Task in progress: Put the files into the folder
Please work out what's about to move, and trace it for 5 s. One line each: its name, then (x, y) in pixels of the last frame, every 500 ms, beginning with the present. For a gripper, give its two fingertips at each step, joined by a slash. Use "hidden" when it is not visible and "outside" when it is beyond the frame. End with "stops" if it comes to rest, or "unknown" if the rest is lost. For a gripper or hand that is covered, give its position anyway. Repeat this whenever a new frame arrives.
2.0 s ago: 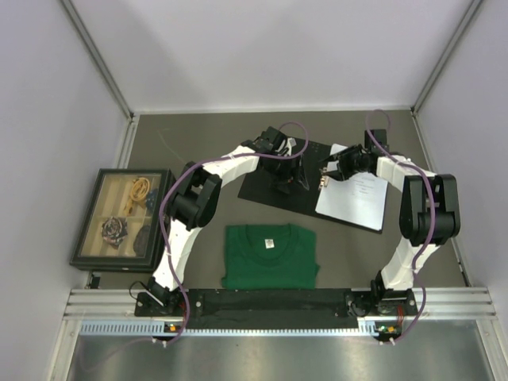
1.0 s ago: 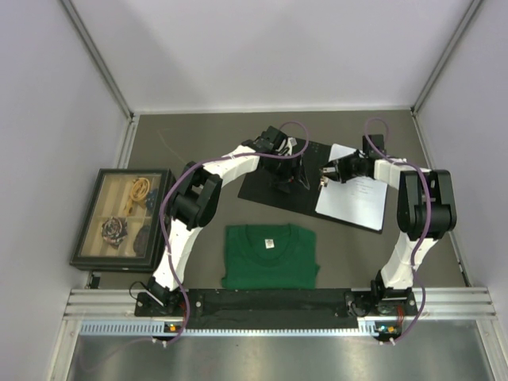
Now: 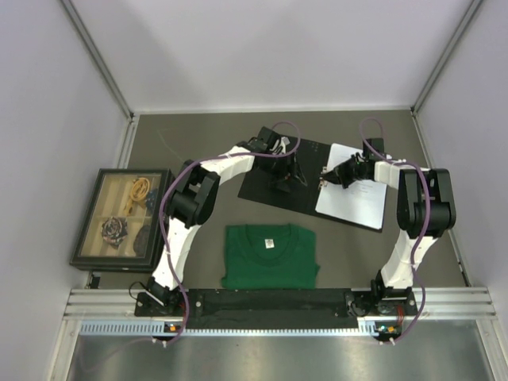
robot's right gripper: (321, 178)/(321, 178) (324, 182)/(324, 182) (323, 181)/(323, 181) (322, 175)/(323, 178) (322, 172)/(324, 175) (323, 170)/(324, 173) (324, 175)/(324, 175) (329, 184)/(329, 184) (328, 187)/(328, 187) stops

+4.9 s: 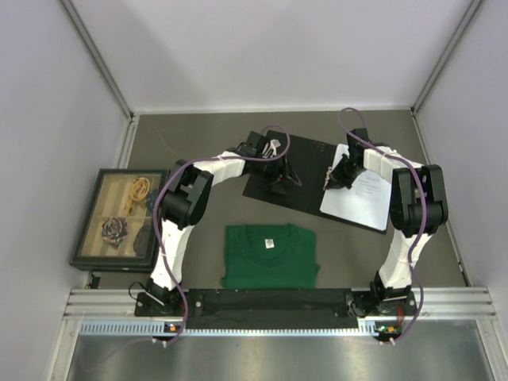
robot's left gripper: (284, 193)/(298, 185) (283, 193)/(297, 185) (282, 194)/(297, 187) (280, 195)/(294, 186) (279, 195)/(294, 187) (280, 195)/(295, 188) (266, 186)/(285, 182) (231, 184)/(248, 174) (233, 181)/(249, 171) stops
robot's right gripper: (328, 188)/(328, 188) (327, 189)/(327, 189) (325, 190)/(325, 190) (323, 192)/(323, 192) (319, 189)/(319, 189) (316, 188)/(318, 189) (314, 174)/(326, 182) (308, 173)/(325, 175) (315, 166)/(324, 167) (319, 167)/(325, 168) (319, 169)/(323, 170)

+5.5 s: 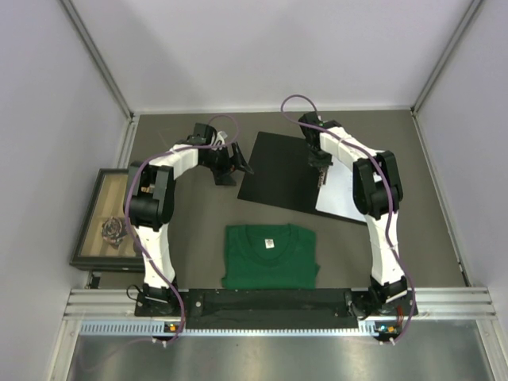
robot's left gripper: (236, 183)/(252, 172) (232, 181)/(247, 168) (226, 181)/(240, 167) (230, 181)/(245, 167) (243, 179)/(255, 165) (240, 179)/(253, 166) (240, 180)/(253, 167) (240, 180)/(253, 167) (236, 180)/(251, 167) (225, 182)/(240, 168) (227, 182)/(242, 168)
robot's right gripper: (322, 170)/(324, 170) (322, 169)/(324, 169) (319, 167)/(321, 167) (318, 161)/(319, 161) (316, 162)/(318, 162) (320, 170)/(327, 170) (319, 171)/(324, 172) (320, 172)/(322, 172) (320, 171)/(321, 171) (318, 169)/(319, 169) (317, 164)/(319, 164)

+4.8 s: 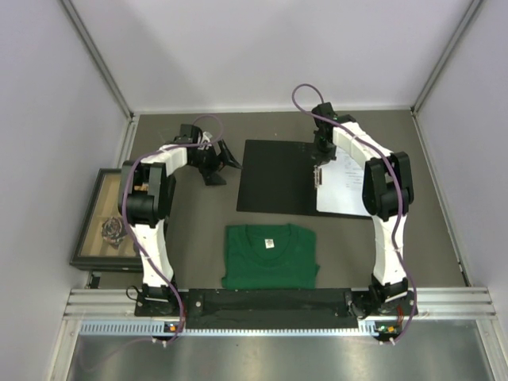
folder with black inside and white cover: (311, 179) (311, 179) (311, 179) (310, 179) (310, 179) (311, 177) (309, 172) (307, 170) (306, 165) (306, 161) (308, 161)
white printed paper sheets: (350, 180) (350, 180) (350, 180) (348, 179) (348, 179) (349, 178) (347, 174) (345, 171) (342, 166) (341, 162) (341, 162)
robot's left gripper: (227, 182)/(241, 168) (229, 183)/(244, 169) (230, 183)/(244, 169) (230, 183)/(245, 169) (230, 183)/(245, 169) (225, 182)/(240, 168) (228, 183)/(241, 169) (247, 180)/(252, 172) (250, 169)/(250, 169) (256, 161)/(256, 161) (259, 157)/(259, 157)
robot's right gripper: (318, 164)/(318, 164) (316, 163)/(317, 164) (314, 166)/(316, 166) (314, 169)/(315, 169) (315, 168)/(315, 168) (316, 166)/(316, 166) (313, 160)/(313, 160) (311, 160)/(311, 160) (312, 164)/(334, 165) (294, 197)/(318, 187) (270, 197)/(290, 180)

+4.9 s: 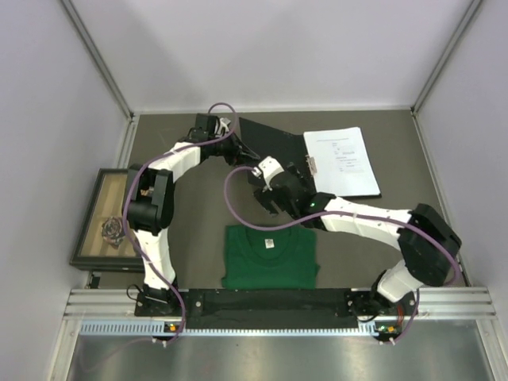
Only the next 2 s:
folder with black inside and white cover: (307, 161) (316, 156) (324, 152) (331, 156) (334, 160)
robot's left gripper: (259, 158)/(259, 158) (257, 154)/(259, 151) (227, 143)/(237, 131) (225, 165)/(237, 154) (233, 164)/(245, 155)
robot's right gripper: (270, 199)/(292, 181) (283, 181)/(283, 181) (302, 168)/(302, 168) (337, 179)/(341, 183) (345, 194)/(367, 207)

